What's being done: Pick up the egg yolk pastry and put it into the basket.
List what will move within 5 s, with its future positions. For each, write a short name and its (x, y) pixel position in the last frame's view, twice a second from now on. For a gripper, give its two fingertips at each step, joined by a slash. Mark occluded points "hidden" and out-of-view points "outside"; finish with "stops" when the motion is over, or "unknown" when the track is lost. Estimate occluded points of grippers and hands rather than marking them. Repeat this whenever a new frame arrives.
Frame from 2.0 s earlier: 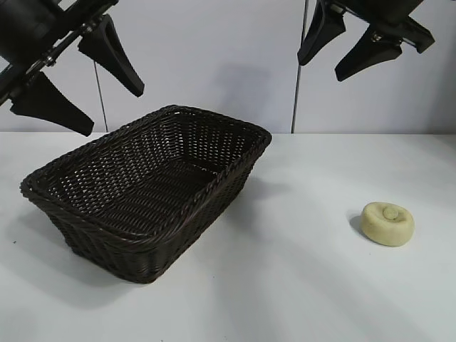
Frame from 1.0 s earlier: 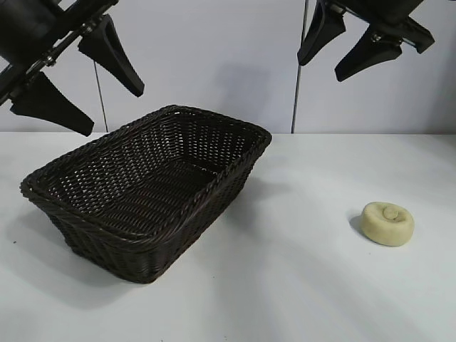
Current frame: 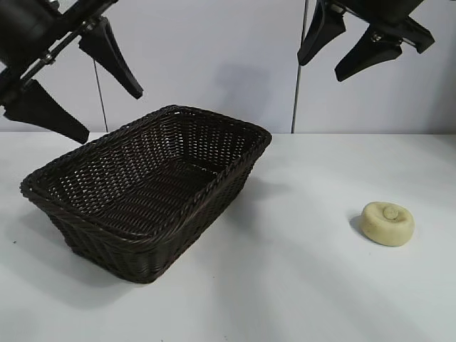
dark wicker basket: (146, 190) (146, 190) (146, 190) (146, 190) (146, 190) (149, 188) (152, 181) (154, 173) (163, 172) (197, 174) (206, 191)
robot's left gripper: (103, 138)/(140, 110) (38, 113)/(84, 82) (13, 191)/(63, 159) (23, 213)/(70, 180) (56, 250)/(96, 219) (69, 255)/(88, 241) (76, 250)/(84, 244) (44, 229)/(52, 223) (61, 178)/(69, 175) (104, 161)/(110, 159) (122, 181)/(128, 180)

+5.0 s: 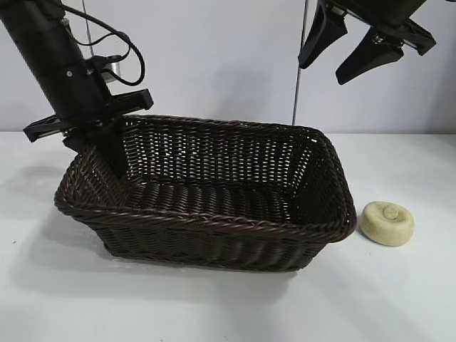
dark wicker basket: (207, 192) (210, 205) (196, 201) stops
robot's left gripper: (122, 182)/(129, 181) (126, 199)/(132, 198) (112, 196)/(123, 193) (89, 183)/(125, 175) (59, 98)/(98, 90) (91, 94)/(128, 70) (116, 137)/(151, 112) (127, 148)/(163, 126) stops
robot's right gripper: (304, 72)/(330, 84) (304, 72)/(330, 84) (304, 72)/(330, 84) (304, 73)/(330, 84) (304, 73)/(330, 85) (304, 74)/(330, 85) (304, 73)/(330, 84) (305, 79)/(331, 91) (361, 88)/(388, 99) (388, 144)/(419, 151) (365, 210)/(395, 219)

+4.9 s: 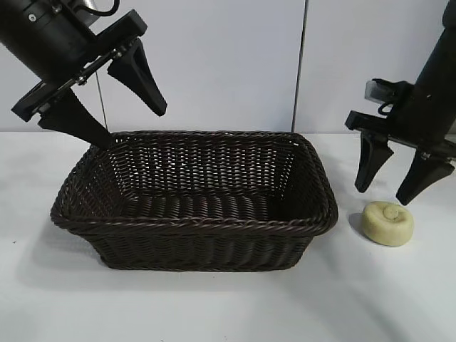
yellow egg yolk pastry: (387, 224) (392, 225) (396, 223) (384, 117) (353, 100) (268, 109) (250, 120) (241, 179) (232, 203) (229, 207) (229, 207)
robot's right gripper: (365, 199)/(395, 208) (370, 226)/(401, 235) (388, 229)/(394, 231) (379, 120)/(384, 122) (352, 95)/(358, 98) (257, 109)/(263, 111) (239, 114)/(245, 116) (233, 166)/(243, 169) (218, 147)/(249, 157) (255, 78)/(286, 91) (292, 81)/(322, 93)

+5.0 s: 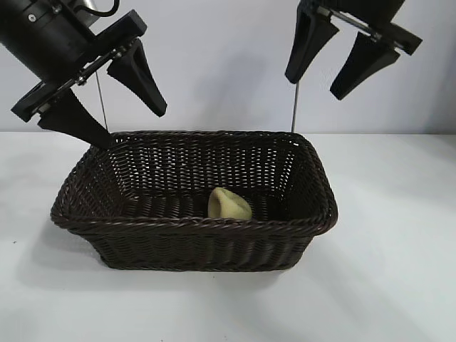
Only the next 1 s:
robot's right gripper: (293, 87)/(323, 99) (298, 109)/(330, 120) (299, 110)/(330, 120)

